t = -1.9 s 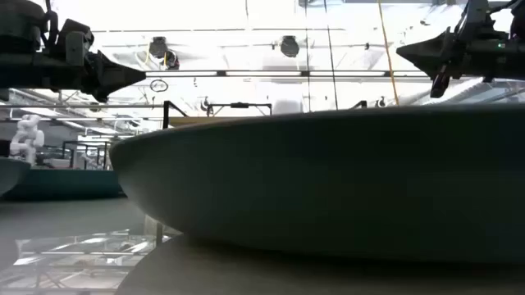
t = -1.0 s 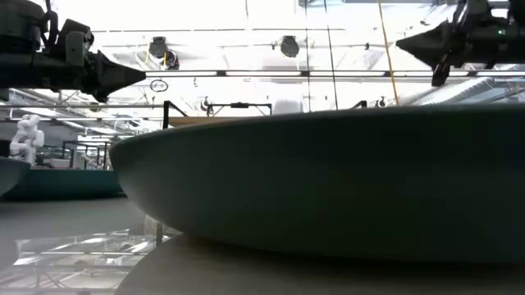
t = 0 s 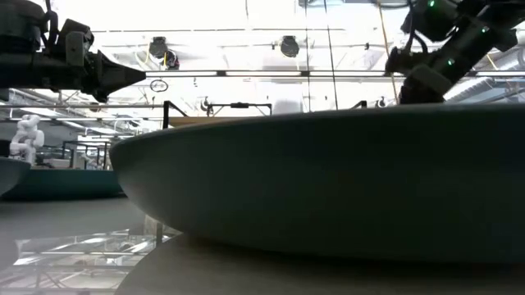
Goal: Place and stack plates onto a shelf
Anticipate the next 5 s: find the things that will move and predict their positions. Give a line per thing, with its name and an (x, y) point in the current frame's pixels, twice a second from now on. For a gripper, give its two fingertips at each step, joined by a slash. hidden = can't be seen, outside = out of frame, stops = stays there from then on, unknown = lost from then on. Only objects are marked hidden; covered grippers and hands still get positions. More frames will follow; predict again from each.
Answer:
pink plate: hidden hidden hidden hidden (358, 68) (337, 86) (309, 108) (315, 111) stops
robot's right gripper: (386, 125)/(386, 126) (402, 165)/(404, 162) (408, 182)/(411, 178) (402, 166)/(403, 165) (361, 68)/(361, 68) (301, 67)/(301, 67) (300, 102)/(301, 101) (293, 97)/(295, 96) (302, 104)/(303, 103) (292, 93)/(292, 93) (308, 106)/(311, 101)

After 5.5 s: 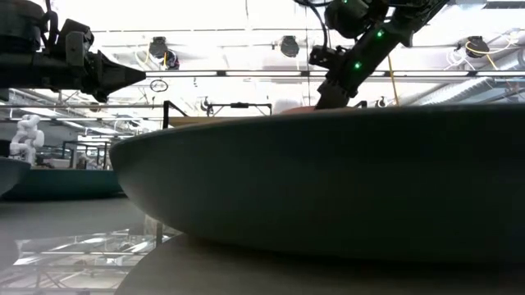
pink plate: (316, 115) (310, 113) (304, 111) stops
robot's left gripper: (146, 76)/(146, 76) (146, 76)/(146, 76) (146, 76)/(146, 76) (146, 76)/(146, 76) (146, 76)/(146, 76) (146, 76)/(146, 76) (146, 76)/(146, 76) (146, 76)/(146, 76) (146, 72)/(146, 72) outside (130, 68)/(129, 68)
robot's right gripper: (315, 113)/(316, 111) (299, 102)/(299, 102) (298, 104)/(298, 103) (298, 94)/(299, 93) (309, 17)/(311, 21) outside (342, 7)/(337, 17) outside/(338, 1) outside stops

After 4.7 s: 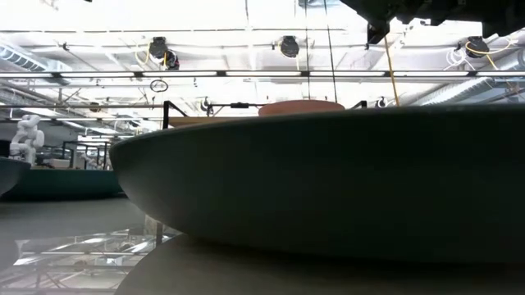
black plate: hidden hidden hidden hidden hidden hidden hidden hidden hidden (113, 158) (133, 110)
robot's left gripper: outside (126, 103)/(126, 103) (132, 124)/(132, 124) (139, 129)/(139, 130) (127, 143)/(132, 144) (121, 168)/(126, 171) (132, 174)/(136, 177) (120, 175)/(126, 179) (107, 187)/(109, 188) (123, 155)/(123, 155) (145, 103)/(145, 103)
robot's right gripper: outside outside outside/(339, 0) outside/(339, 3) stops

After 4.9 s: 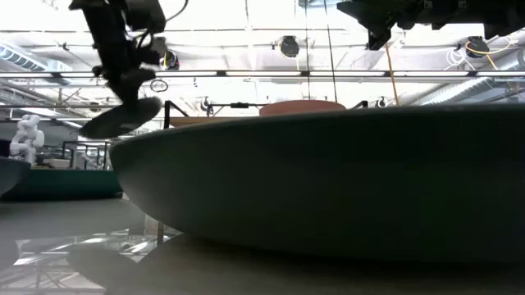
black plate: (121, 118) (181, 78) (231, 81) (280, 85) (301, 93) (301, 104) stops
robot's left gripper: (138, 112)/(138, 112) (191, 73)/(191, 73) (253, 73)/(253, 73) (282, 87)/(281, 88) (283, 93)/(281, 95) (272, 60)/(270, 68) (233, 10)/(235, 9) (189, 42)/(189, 38) (178, 36)/(176, 30) (178, 34)/(177, 29) (177, 39)/(176, 35)
robot's right gripper: outside/(338, 6) outside/(337, 2) outside outside outside outside outside outside/(336, 9) (331, 86)/(326, 90) (351, 111)/(342, 112) (366, 118)/(360, 120)

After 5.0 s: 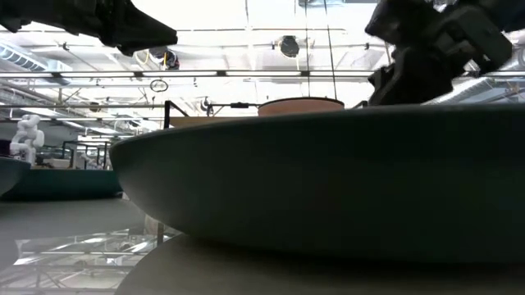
purple plate: hidden hidden hidden hidden hidden hidden hidden hidden hidden (432, 91) (376, 73)
robot's left gripper: (177, 39)/(176, 35) (177, 42)/(175, 37) (176, 45)/(174, 39) (172, 48)/(169, 41) stops
robot's right gripper: (366, 118)/(360, 120) (376, 106)/(375, 106) (436, 140)/(437, 141) (443, 166)/(444, 165) (437, 170)/(438, 169) (461, 192)/(462, 190) (445, 159)/(445, 159) (441, 129)/(441, 129) (445, 106)/(445, 106) (407, 82)/(407, 82) (345, 54)/(345, 54)

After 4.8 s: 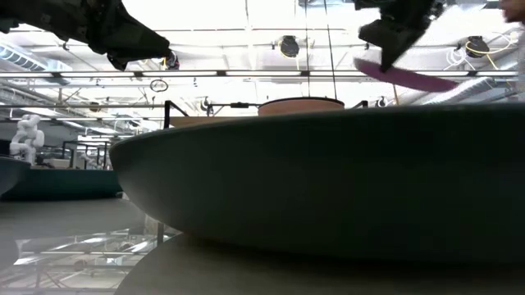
purple plate: (405, 76) (331, 69) (299, 83) (302, 97) stops
teal plate: (64, 184) (64, 184) (64, 184) (64, 184) (64, 184) (64, 184) (64, 184) (64, 184) (98, 153) (156, 103) (235, 10)
robot's left gripper: (170, 52)/(168, 45) (173, 53)/(171, 46) (182, 56)/(180, 49) (183, 58)/(181, 53) (178, 48)/(175, 40) (145, 111)/(146, 106) (116, 163)/(118, 163) (111, 176)/(113, 178) (113, 178)/(113, 179) (143, 73)/(143, 73) outside
robot's right gripper: (383, 68)/(383, 68) (279, 31)/(279, 31) (292, 84)/(292, 84) (289, 91)/(291, 90) (293, 28)/(297, 29) outside outside outside outside outside outside

